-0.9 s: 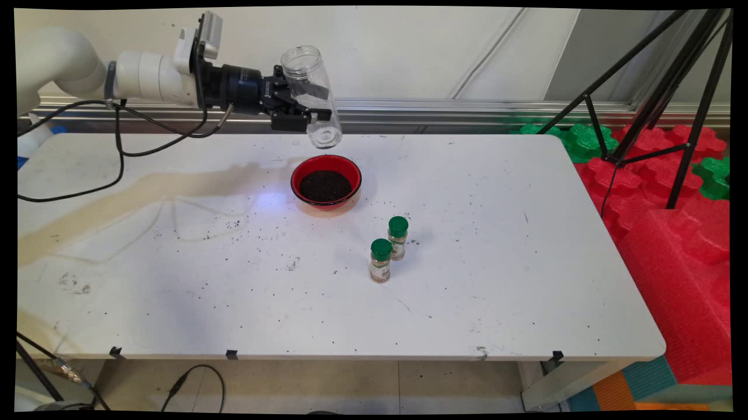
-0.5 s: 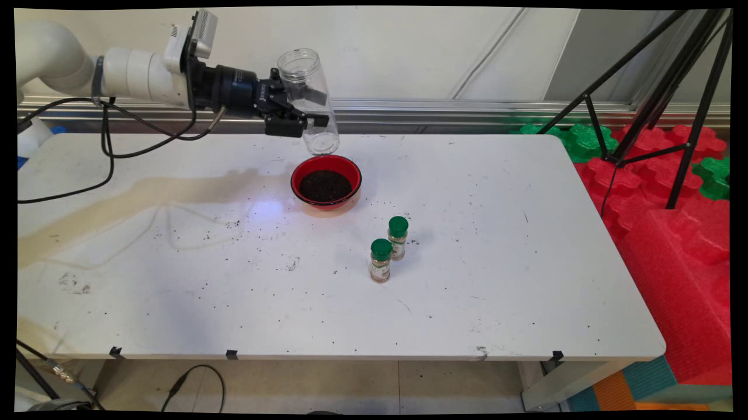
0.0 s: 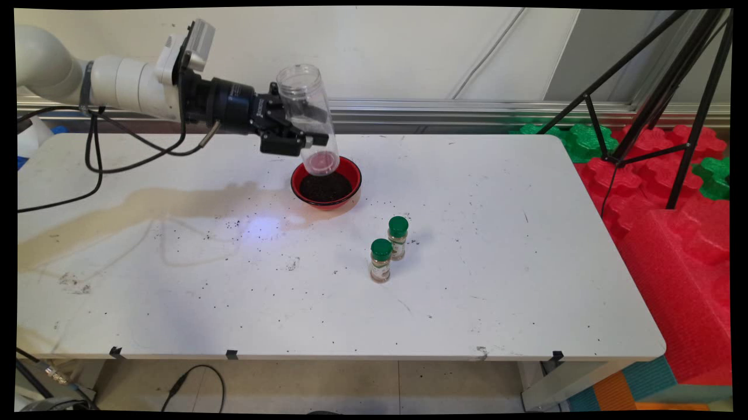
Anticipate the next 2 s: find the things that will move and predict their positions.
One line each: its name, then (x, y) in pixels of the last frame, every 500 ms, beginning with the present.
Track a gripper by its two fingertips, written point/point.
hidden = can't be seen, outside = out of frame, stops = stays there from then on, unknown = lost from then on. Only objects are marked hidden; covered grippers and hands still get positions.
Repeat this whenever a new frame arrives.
clear plastic jar: (309, 119) (314, 150) (319, 184) (323, 212) (326, 228)
black robot gripper: (327, 140)/(324, 116) (332, 172)/(328, 146) (337, 205)/(332, 180) (338, 233)/(334, 206) (340, 247)/(338, 220)

